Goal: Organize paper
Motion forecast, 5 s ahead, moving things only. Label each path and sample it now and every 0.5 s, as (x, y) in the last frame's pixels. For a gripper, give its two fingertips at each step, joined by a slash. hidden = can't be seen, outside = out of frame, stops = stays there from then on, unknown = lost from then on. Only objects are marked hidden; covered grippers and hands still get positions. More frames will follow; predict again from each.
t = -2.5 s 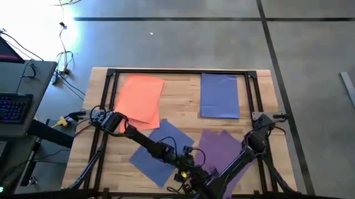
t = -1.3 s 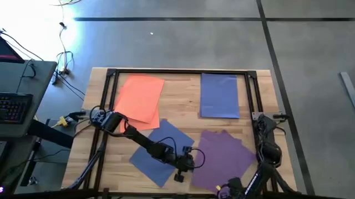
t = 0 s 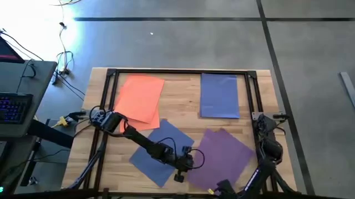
purple paper sheet: (215, 159) (214, 158) (214, 163) (214, 160) (214, 155) stops
purple paper sheet: (221, 158) (219, 157) (219, 162) (219, 160) (217, 155) (217, 154) (217, 154) (217, 154) (217, 153) stops
left gripper: (193, 166)/(192, 167) (193, 166)/(191, 168) (193, 172)/(192, 174) (194, 170)/(193, 171) (194, 165)/(193, 167) (199, 146)/(197, 148) (203, 130)/(202, 131) (206, 127)/(204, 128) (205, 129)/(203, 130) (203, 132)/(201, 134) (201, 139)/(199, 141)
right gripper: (216, 186)/(214, 189) (214, 183)/(212, 186) (216, 182)/(214, 184) (220, 177)/(218, 179) (224, 171)/(222, 174) (217, 174)/(211, 178) (213, 177)/(203, 181) (214, 177)/(205, 181) (217, 178)/(210, 183) (223, 181)/(217, 185) (220, 182)/(214, 185)

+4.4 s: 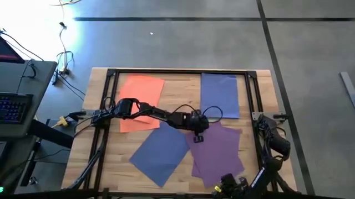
purple paper sheet: (216, 153) (216, 151) (216, 149) (216, 148) (216, 148) stops
left gripper: (204, 130)/(202, 132) (202, 137)/(200, 139) (200, 144)/(198, 146) (198, 147)/(196, 149) (198, 147)/(196, 149) (198, 147)/(196, 149) (198, 147)/(196, 149) (198, 151)/(197, 153) (200, 166)/(198, 168) (202, 166)/(200, 169) (203, 169)/(201, 171)
right gripper: (223, 181)/(217, 185) (221, 182)/(215, 185) (218, 183)/(212, 184) (219, 183)/(213, 183) (221, 180)/(215, 179) (222, 176)/(217, 174) (223, 177)/(218, 176) (224, 181)/(219, 180) (221, 179)/(215, 178) (216, 178)/(210, 176) (222, 179)/(216, 177)

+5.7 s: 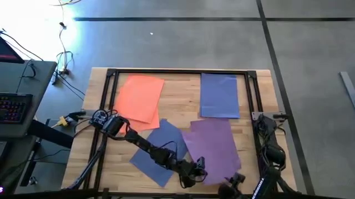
purple paper sheet: (211, 153) (214, 150) (217, 146) (219, 145) (219, 146) (219, 148) stops
purple paper sheet: (215, 145) (217, 145) (218, 145) (219, 145) (219, 146) (219, 148) (220, 147) (221, 149) (222, 152) (223, 156) (222, 156)
left gripper: (205, 172)/(203, 175) (203, 167)/(201, 169) (201, 161)/(200, 163) (201, 159)/(199, 162) (202, 162)/(200, 164) (199, 162)/(197, 164) (191, 160)/(189, 162) (194, 153)/(192, 155) (197, 140)/(196, 142) (200, 131)/(198, 133) (202, 131)/(200, 133)
right gripper: (229, 180)/(225, 178) (227, 177)/(223, 175) (224, 173)/(221, 172) (224, 171)/(221, 170) (226, 173)/(223, 172) (229, 176)/(226, 175) (229, 176)/(227, 177) (234, 177)/(231, 178) (231, 178)/(227, 179) (230, 182)/(226, 182) (233, 183)/(230, 184)

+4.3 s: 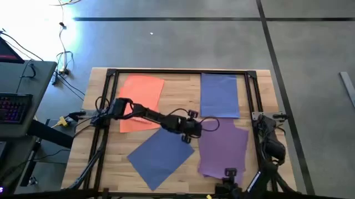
left gripper: (199, 132)/(197, 134) (201, 130)/(200, 133) (202, 131)/(200, 133) (202, 131)/(200, 133) (202, 131)/(200, 133) (202, 131)/(200, 133) (202, 131)/(200, 133) (202, 131)/(200, 134) (199, 132)/(198, 135) (185, 138)/(182, 145) (149, 149)/(145, 158)
right gripper: (227, 179)/(224, 179) (233, 186)/(229, 186) (234, 180)/(231, 180) (231, 177)/(228, 178) (230, 178)/(226, 178) (235, 177)/(232, 177) (242, 176)/(238, 176) (244, 175)/(241, 175) (244, 175)/(239, 175) (227, 176)/(217, 176) (194, 160)/(186, 161)

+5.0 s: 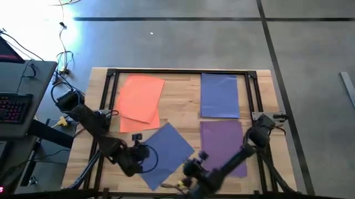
blue paper sheet: (160, 155) (160, 155) (160, 155) (160, 155) (160, 155) (161, 154) (161, 153) (162, 151) (163, 150) (170, 150) (175, 149)
left gripper: (149, 149)/(145, 158) (135, 152)/(131, 163) (125, 151)/(121, 165) (138, 166)/(133, 178) (149, 177)/(143, 185) (156, 181)/(152, 186) (158, 179)/(156, 183) (160, 175)/(158, 178) (160, 172)/(159, 175) (156, 167)/(156, 174) (156, 160)/(154, 171)
right gripper: (194, 160)/(186, 161) (168, 135)/(163, 141) (159, 145)/(157, 153) (161, 158)/(158, 168) (164, 167)/(161, 178) (170, 171)/(166, 181) (168, 168)/(166, 178) (165, 163)/(164, 175) (163, 160)/(164, 171) (169, 161)/(170, 167) (172, 161)/(174, 165)

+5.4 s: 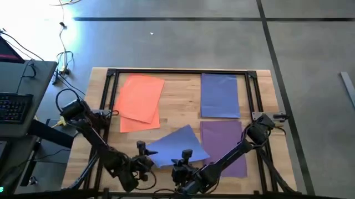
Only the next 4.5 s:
blue paper sheet: (175, 148) (187, 125) (198, 102) (210, 99) (217, 99) (202, 104) (199, 114) (209, 104) (217, 97) (224, 94)
left gripper: (159, 153)/(154, 165) (167, 129)/(165, 137) (175, 105)/(176, 108) (183, 103)/(184, 108) (183, 106)/(184, 117) (176, 98)/(177, 112) (173, 101)/(175, 113) (174, 102)/(176, 113) (176, 102)/(177, 113) (178, 101)/(179, 112)
right gripper: (172, 160)/(174, 163) (183, 130)/(185, 132) (194, 99)/(196, 102) (210, 98)/(212, 100) (216, 103)/(218, 105) (195, 114)/(196, 117) (213, 128)/(215, 130) (216, 117)/(218, 119) (222, 110)/(223, 112) (227, 105)/(228, 107)

